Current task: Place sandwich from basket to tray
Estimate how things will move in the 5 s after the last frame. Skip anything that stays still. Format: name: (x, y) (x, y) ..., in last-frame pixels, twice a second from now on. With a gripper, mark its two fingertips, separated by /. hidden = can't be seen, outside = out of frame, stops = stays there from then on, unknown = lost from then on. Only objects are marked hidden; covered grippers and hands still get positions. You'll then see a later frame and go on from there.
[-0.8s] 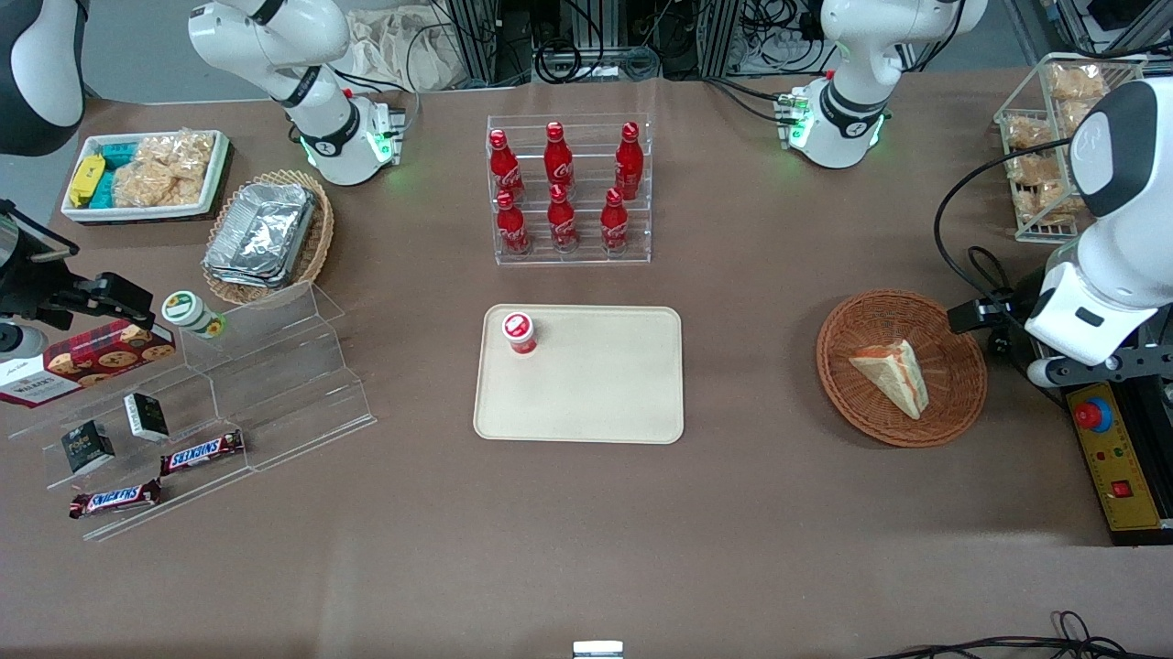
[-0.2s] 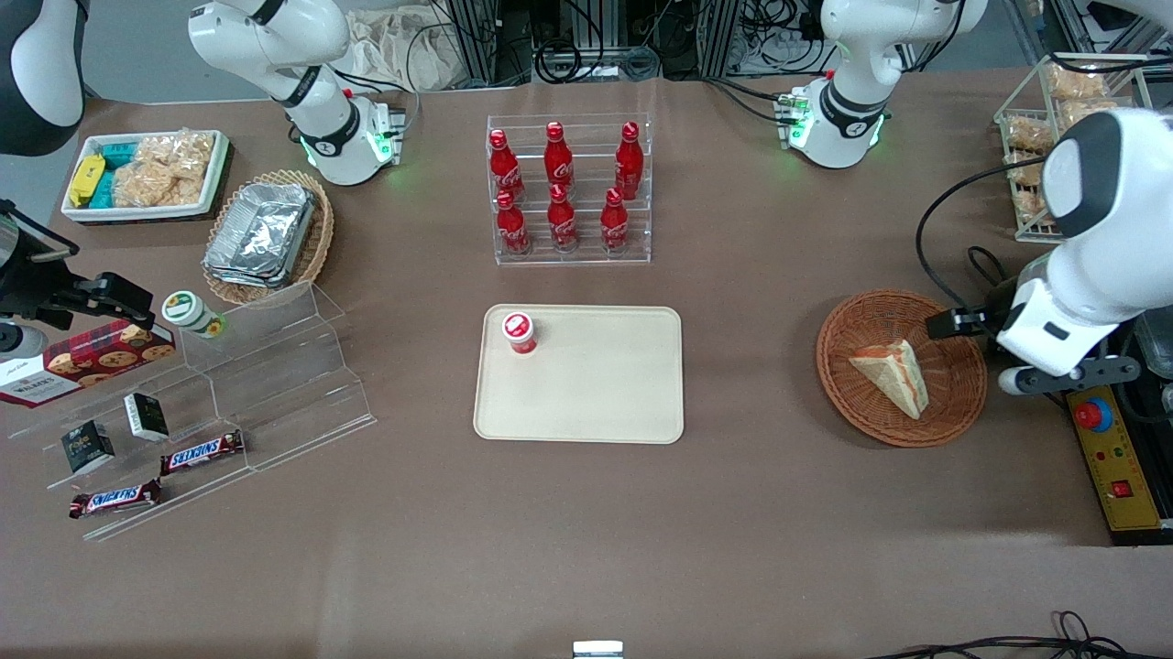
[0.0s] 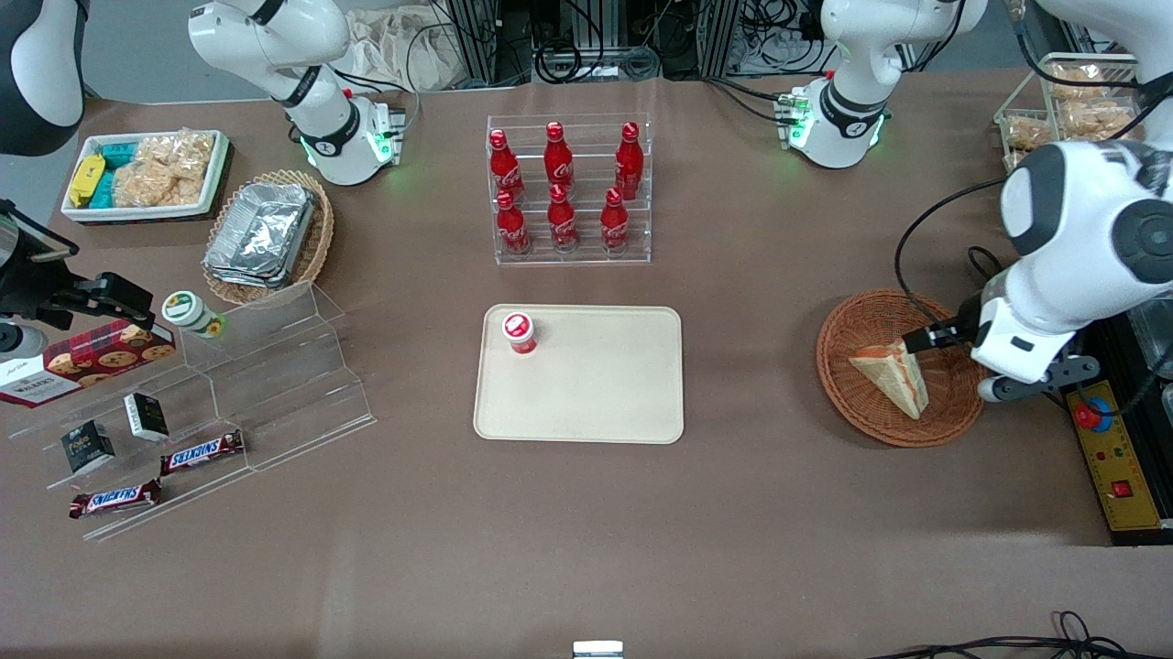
wrapped triangular sandwich: (894, 375) (894, 375) (894, 375) (894, 375) (894, 375) (894, 375) (898, 378) (872, 381) (811, 382) (755, 383) hidden
gripper: (915, 356)/(971, 339) (892, 363)/(932, 332) (899, 369)/(934, 336) (896, 376)/(928, 342) (910, 375)/(944, 337) (890, 387)/(921, 352) (891, 380)/(907, 361) (913, 370)/(923, 361) (899, 357)/(910, 352) (753, 368)/(765, 367) (669, 384)/(679, 384)

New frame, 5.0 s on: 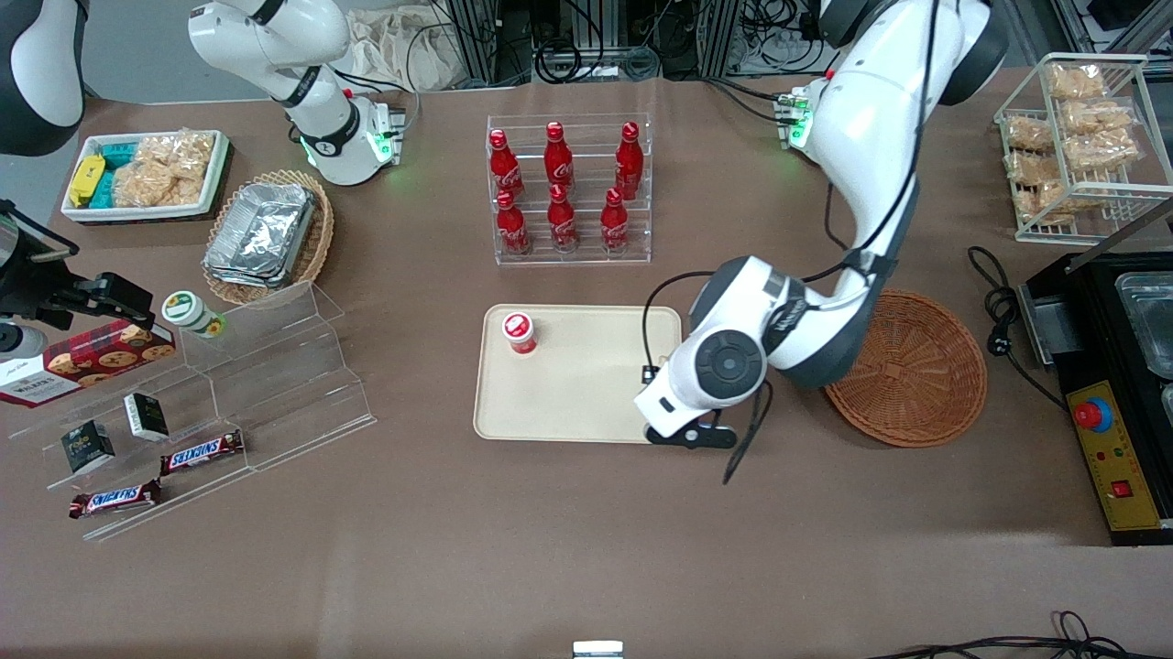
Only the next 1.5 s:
gripper: (673, 383)/(684, 384) (649, 385)/(658, 385) (636, 389)/(678, 388) (714, 371)/(772, 362)

